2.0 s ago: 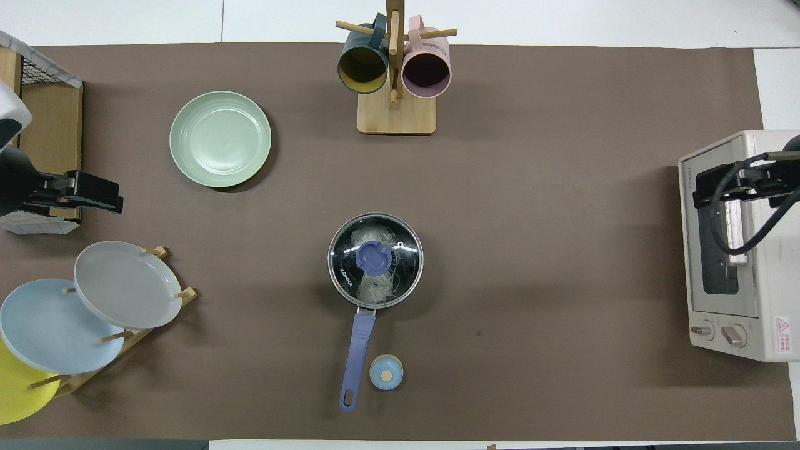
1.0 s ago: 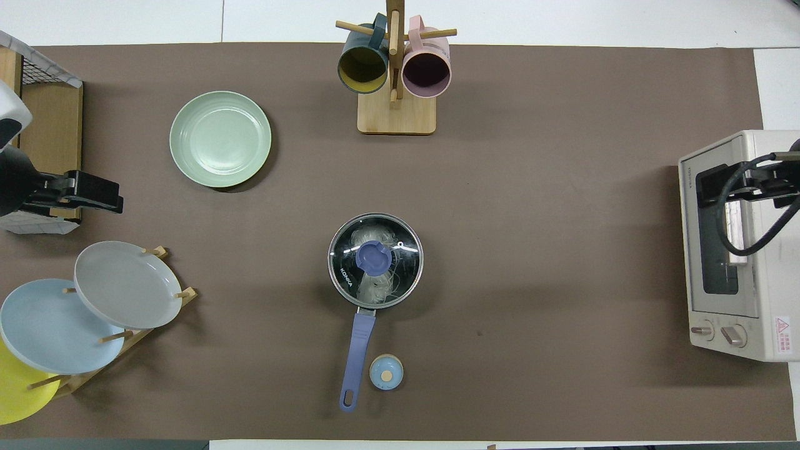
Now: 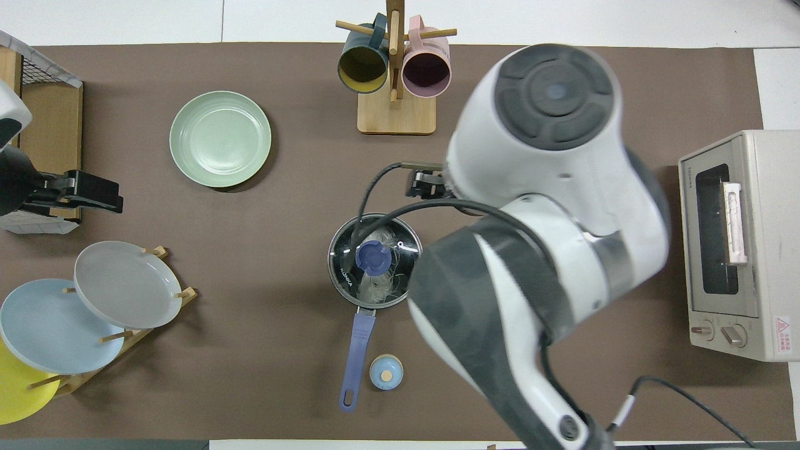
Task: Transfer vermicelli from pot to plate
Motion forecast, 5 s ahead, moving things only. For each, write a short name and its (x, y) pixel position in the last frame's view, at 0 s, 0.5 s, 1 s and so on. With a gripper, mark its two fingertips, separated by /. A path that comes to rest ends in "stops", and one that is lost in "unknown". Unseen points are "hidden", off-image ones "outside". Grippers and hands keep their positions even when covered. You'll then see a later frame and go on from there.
glass lid with blue knob: (375, 260) (375, 260) hidden hidden (375, 260) (375, 260) (375, 260) (375, 260) hidden (488, 178) (566, 188)
robot's left gripper: (113, 203)/(43, 206) (113, 203)/(43, 206) (113, 203)/(43, 206) (113, 203)/(43, 206) (113, 203)/(43, 206) (113, 203)/(43, 206) (113, 203)/(43, 206) (113, 203)/(43, 206) (113, 203)/(43, 206) (117, 203)/(47, 204) (202, 207)/(134, 211)
robot's right gripper: (491, 205)/(429, 196) (437, 217)/(377, 209) (392, 220)/(338, 212) (386, 238)/(333, 234) (394, 256)/(344, 258) (399, 259)/(350, 264) (394, 258)/(352, 262) (391, 258)/(357, 261) (404, 227)/(367, 229) (520, 172)/(482, 176) (602, 180)/(565, 183)

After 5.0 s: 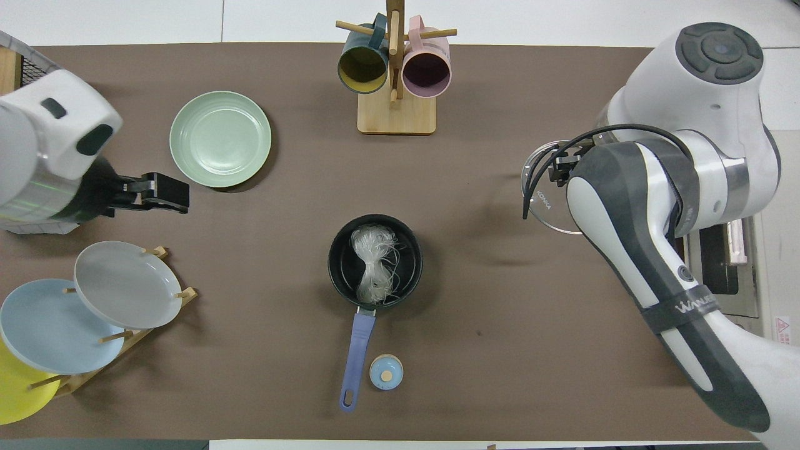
glass lid with blue knob: (566, 188) (579, 205) (586, 217) stops
white vermicelli bundle: (375, 264) (375, 264) (375, 264) (375, 264) (375, 264) (375, 264) (373, 261) (293, 211) (214, 156) (205, 139) (216, 139)
robot's left gripper: (202, 207)/(134, 211) (337, 237)/(281, 243) (380, 248)/(332, 255) (385, 261)/(339, 267) (394, 269)/(348, 273) (388, 269)/(361, 272) (375, 266)/(367, 267) (304, 224)/(295, 225) (191, 156)/(183, 158) (204, 141)/(197, 142) (210, 140)/(204, 140)
robot's right gripper: (602, 180)/(565, 183) (601, 208)/(568, 210) (611, 214)/(579, 215) (620, 216)/(573, 216) (663, 191)/(608, 190) (725, 193)/(658, 191) (730, 193)/(661, 192) (748, 194)/(677, 198) (751, 209)/(681, 212) (751, 210)/(681, 214) (758, 210)/(688, 213)

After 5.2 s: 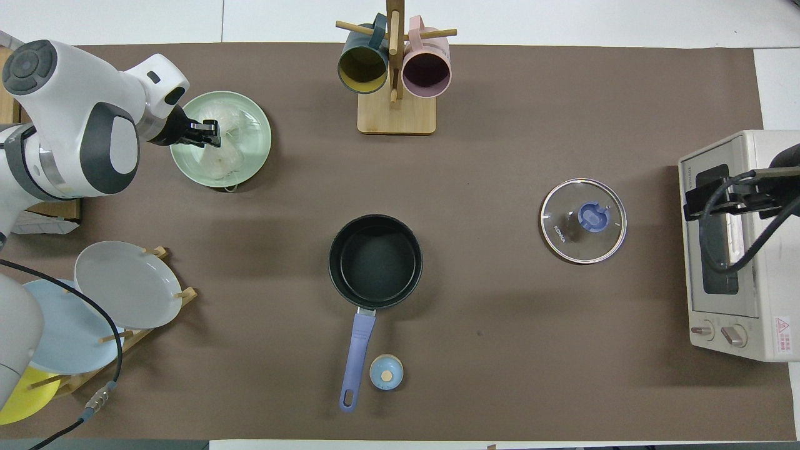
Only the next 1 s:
robot's left gripper: (213, 140)/(199, 140) (185, 131)/(136, 136) (110, 170)/(43, 174)
robot's right gripper: (759, 210)/(689, 212) (750, 210)/(682, 213) (778, 204)/(709, 206)

